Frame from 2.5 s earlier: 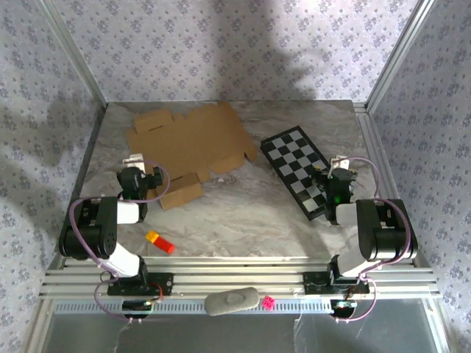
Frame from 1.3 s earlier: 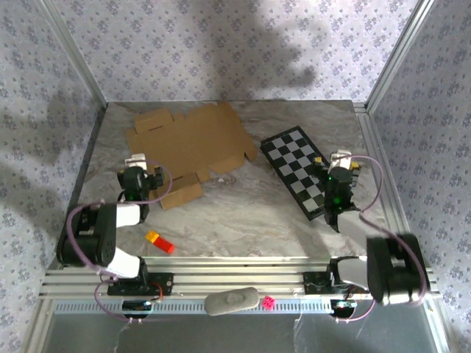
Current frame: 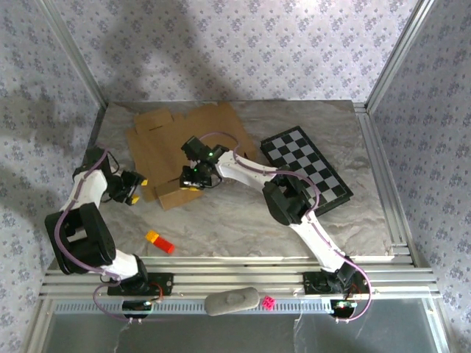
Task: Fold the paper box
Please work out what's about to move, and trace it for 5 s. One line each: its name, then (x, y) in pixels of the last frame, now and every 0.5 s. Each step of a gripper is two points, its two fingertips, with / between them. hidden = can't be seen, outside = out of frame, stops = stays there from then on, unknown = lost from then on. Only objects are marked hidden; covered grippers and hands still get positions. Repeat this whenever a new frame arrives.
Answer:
brown cardboard box: (190, 148) (193, 152) (195, 155) (196, 154) (198, 154) (199, 150) (200, 147) (200, 146) (193, 136) (192, 100) (225, 107)
robot's left gripper: (138, 196)/(145, 184) (131, 189)/(137, 176) (147, 176)/(150, 168) (146, 179)/(151, 172) (151, 176)/(151, 176) (147, 160)/(147, 160) (147, 154)/(147, 154) (149, 150)/(149, 150) (132, 132)/(141, 114) (103, 88)/(113, 67) (120, 70)/(133, 59)
robot's right gripper: (184, 187)/(191, 188) (215, 195)/(221, 194) (219, 193)/(225, 193) (220, 193)/(226, 193) (221, 193)/(227, 193) (215, 175)/(232, 178) (180, 182)/(198, 173) (166, 177)/(177, 160) (172, 153)/(172, 152) (212, 109)/(212, 108) (256, 108)/(257, 108)

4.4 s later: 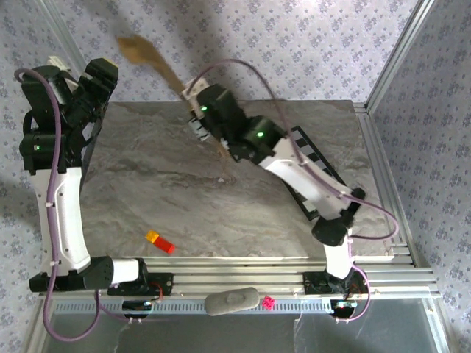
brown cardboard box: (184, 99) (224, 105) (229, 113) (234, 113) (240, 113) (244, 113) (241, 120) (233, 128) (234, 128) (234, 125) (228, 117)
robot's left gripper: (101, 90)/(111, 68) (112, 76)/(124, 62) (149, 59)/(172, 67) (160, 40)/(184, 55) (175, 36)/(193, 50) (152, 5)/(163, 3) (193, 43)/(215, 60) (184, 43)/(203, 71) (199, 54)/(208, 68) (210, 62)/(210, 62) (187, 43)/(187, 43)
robot's right gripper: (197, 110)/(197, 110) (250, 109)/(251, 108) (265, 115)/(266, 114) (269, 120)/(270, 119) (274, 118)/(275, 118) (278, 114)/(279, 113) (266, 115)/(267, 115) (266, 121)/(266, 120) (265, 121)/(266, 120) (264, 117)/(275, 107) (299, 91)/(311, 101)

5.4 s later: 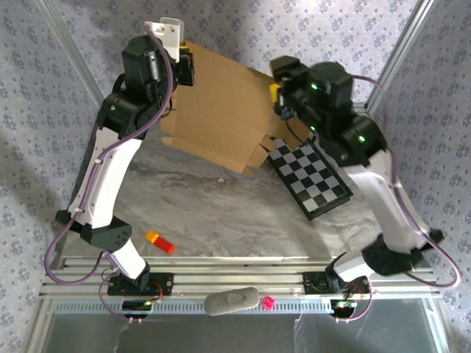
brown cardboard box: (222, 110) (221, 112) (219, 115) (219, 118) (220, 121) (218, 126) (226, 127) (220, 133) (219, 140) (227, 145) (229, 150)
robot's left gripper: (183, 49)/(184, 49) (183, 63)/(183, 63) (176, 65)/(177, 65) (175, 66)/(176, 66) (175, 68)/(176, 68) (171, 79)/(172, 79) (174, 85)/(175, 85) (181, 96)/(182, 96) (162, 86)/(195, 84) (106, 100)/(123, 83) (112, 151)/(128, 134)
robot's right gripper: (274, 64)/(274, 86) (244, 69)/(243, 91) (238, 56)/(246, 74) (266, 63)/(285, 51) (265, 67)/(269, 85) (234, 80)/(232, 101) (235, 75)/(231, 99) (234, 88)/(232, 102) (235, 101)/(235, 102) (238, 97)/(238, 97) (243, 125)/(243, 125)

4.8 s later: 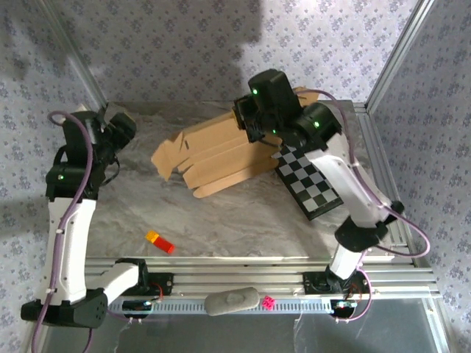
brown cardboard box: (231, 146) (226, 156) (220, 166) (216, 173) (216, 171) (216, 170) (215, 169) (215, 168) (220, 168) stops
robot's left gripper: (109, 138)/(126, 121) (112, 146)/(127, 129) (106, 150)/(122, 133) (118, 172)/(133, 158) (133, 167)/(139, 161) (134, 187)/(139, 178) (167, 202)/(180, 189) (175, 187)/(182, 180) (188, 179)/(189, 178) (188, 175)/(203, 172) (136, 155)/(155, 148)
robot's right gripper: (236, 112)/(236, 113) (240, 118)/(240, 119) (200, 139)/(200, 139) (205, 124)/(205, 124) (205, 123)/(205, 123) (204, 124)/(205, 124) (205, 122)/(205, 122) stops

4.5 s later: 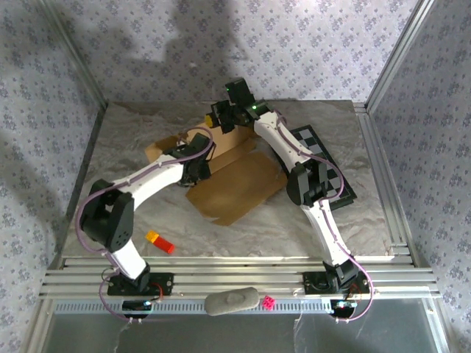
robot's left gripper: (189, 176)/(203, 172) (136, 155)/(155, 147) (144, 163)/(163, 161) (158, 164)/(158, 164) (151, 162)/(170, 156) (127, 173)/(141, 168) (147, 169)/(158, 166) (161, 164)/(171, 164) (164, 159)/(176, 159) (172, 156)/(183, 156) (166, 160)/(179, 159)
robot's right gripper: (207, 121)/(207, 122) (207, 121)/(207, 122) (208, 120)/(208, 121) (206, 121)/(206, 121) (205, 118)/(205, 118) (203, 119)/(203, 119) (204, 119)/(204, 119) (203, 118)/(203, 118) (202, 118)/(203, 118) (200, 118)/(201, 118) (196, 125)/(196, 126)

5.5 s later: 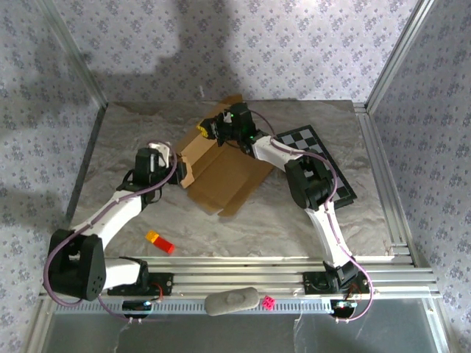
brown cardboard box: (221, 160) (220, 158) (219, 157) (218, 157) (219, 157) (218, 156) (217, 154) (216, 150) stops
robot's left gripper: (170, 166)/(183, 166) (174, 171)/(184, 170) (175, 167)/(187, 164) (176, 167)/(190, 163) (180, 170)/(189, 167) (179, 166)/(189, 162) (177, 163)/(186, 159) (177, 157)/(177, 157) (174, 156)/(179, 154) (173, 152)/(174, 152) (173, 151)/(173, 151)
robot's right gripper: (198, 127)/(198, 127) (199, 126)/(199, 127) (200, 126)/(200, 127) (199, 127)/(199, 127) (197, 127)/(197, 127) (198, 125)/(198, 125) (199, 124)/(199, 124) (200, 120)/(200, 121) stops

